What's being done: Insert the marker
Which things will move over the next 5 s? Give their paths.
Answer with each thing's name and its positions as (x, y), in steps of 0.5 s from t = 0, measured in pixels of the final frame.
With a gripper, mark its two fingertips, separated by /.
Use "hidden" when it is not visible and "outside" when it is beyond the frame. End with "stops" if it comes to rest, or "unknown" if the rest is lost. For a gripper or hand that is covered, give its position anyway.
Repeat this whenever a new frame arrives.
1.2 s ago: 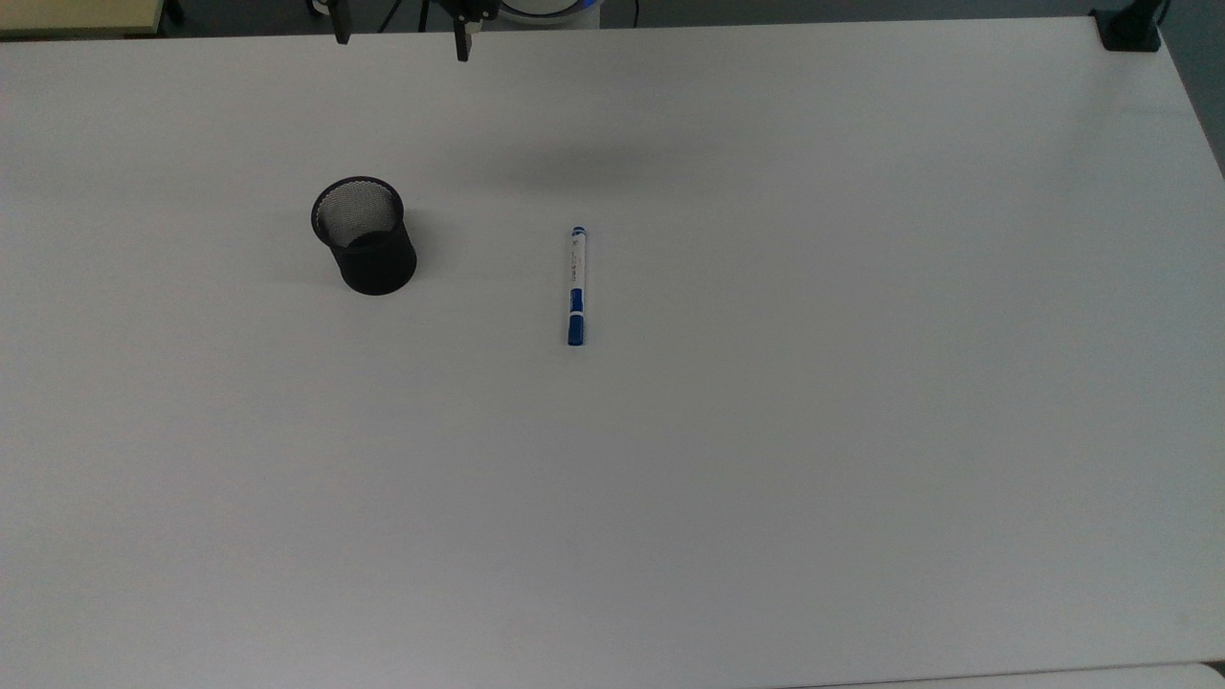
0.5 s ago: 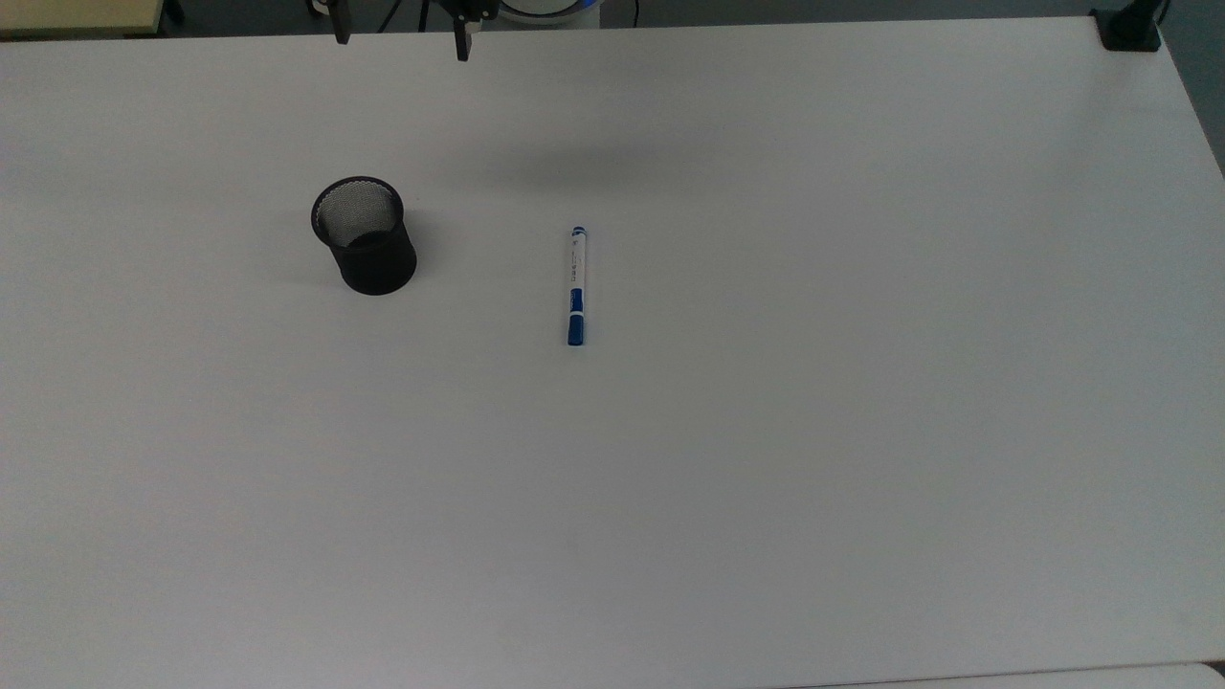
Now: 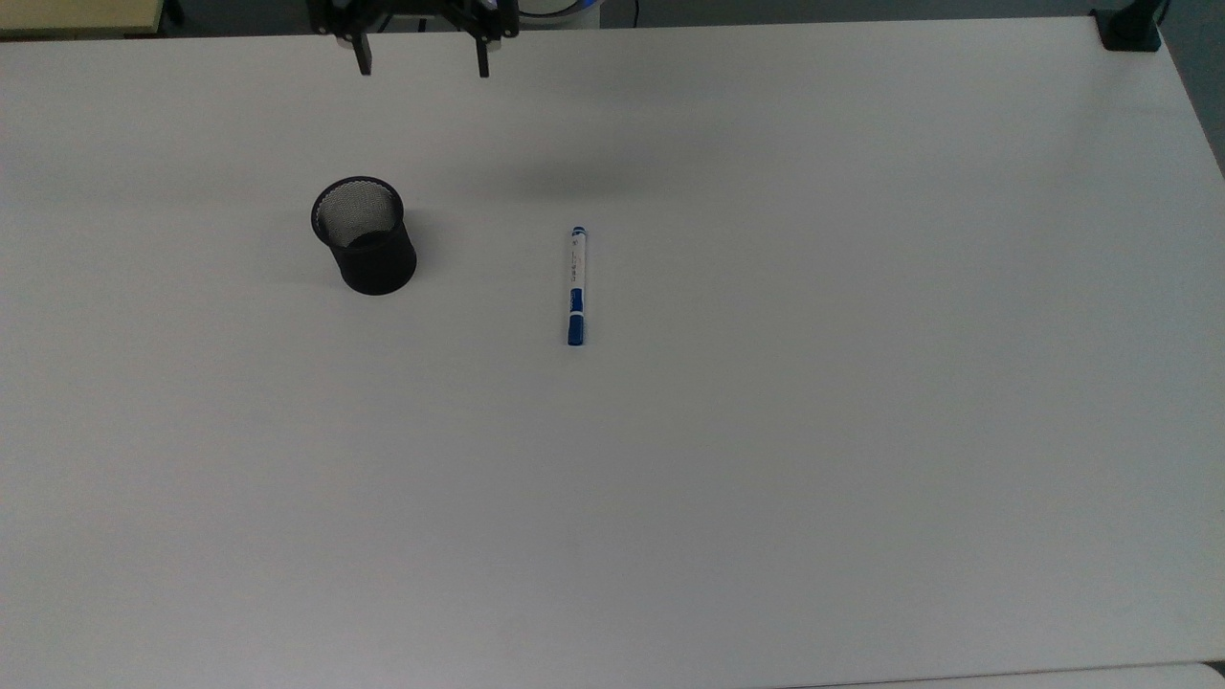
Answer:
blue and white marker: (576, 287) (576, 287) (576, 287) (576, 287) (576, 287) (562, 283) (441, 219) (359, 198) (352, 224) (347, 236) (364, 237)
gripper: (373, 72)/(483, 75) (468, 213)/(569, 215) (525, 305)/(609, 312) (561, 342)/(616, 351) (580, 349)/(622, 356) (590, 353)/(606, 356) (431, 277)/(449, 281) (318, 224)/(337, 227) (339, 270)/(357, 273) (322, 276)/(340, 279) (298, 265)/(343, 274)

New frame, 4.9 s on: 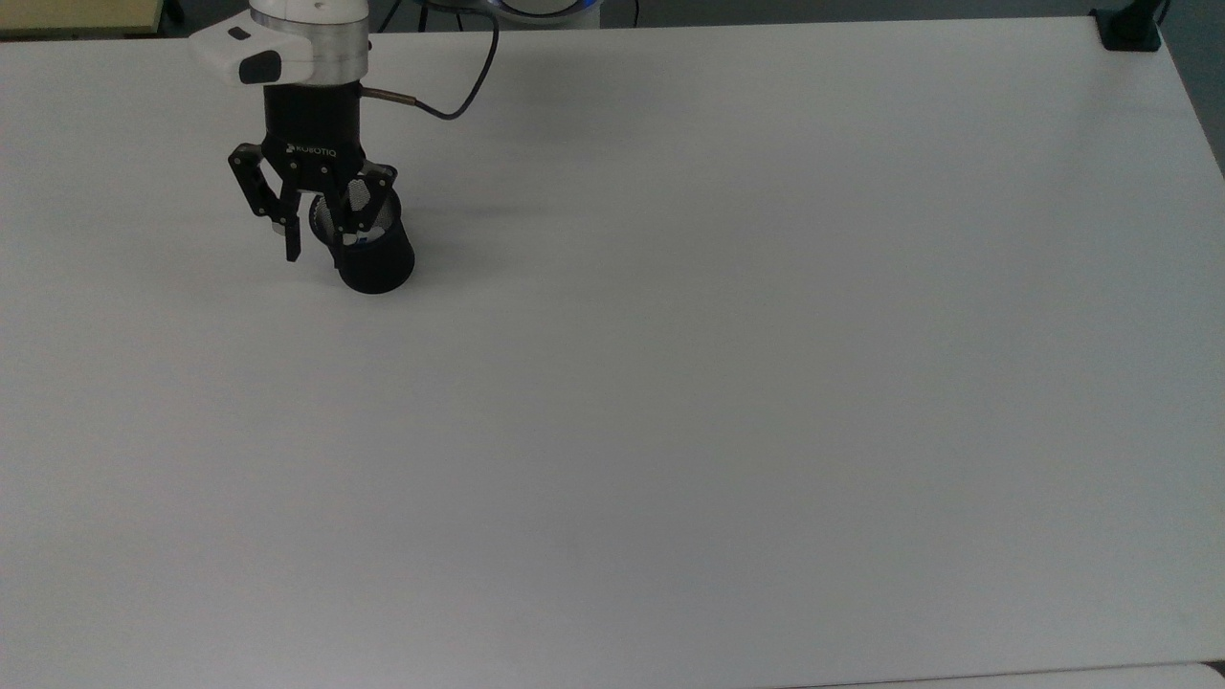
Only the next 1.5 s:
gripper: (301, 267)/(342, 275) (252, 224)/(344, 246) (244, 84)/(345, 105) (328, 43)/(434, 57)

